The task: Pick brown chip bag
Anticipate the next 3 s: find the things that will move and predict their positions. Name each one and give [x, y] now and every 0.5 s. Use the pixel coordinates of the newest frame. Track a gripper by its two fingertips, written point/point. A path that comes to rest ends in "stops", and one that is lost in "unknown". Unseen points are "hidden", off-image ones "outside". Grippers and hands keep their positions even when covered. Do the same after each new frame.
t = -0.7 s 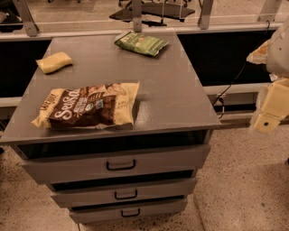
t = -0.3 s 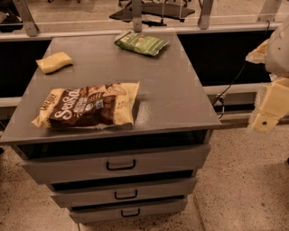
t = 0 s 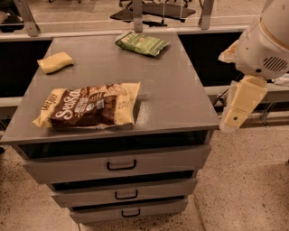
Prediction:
robot gripper: [227, 130]/[219, 58] [181, 130]/[174, 66] [146, 130]/[141, 70] [122, 130]/[121, 72] [110, 126]/[113, 76] [110, 116]/[112, 87] [114, 102]/[116, 88]

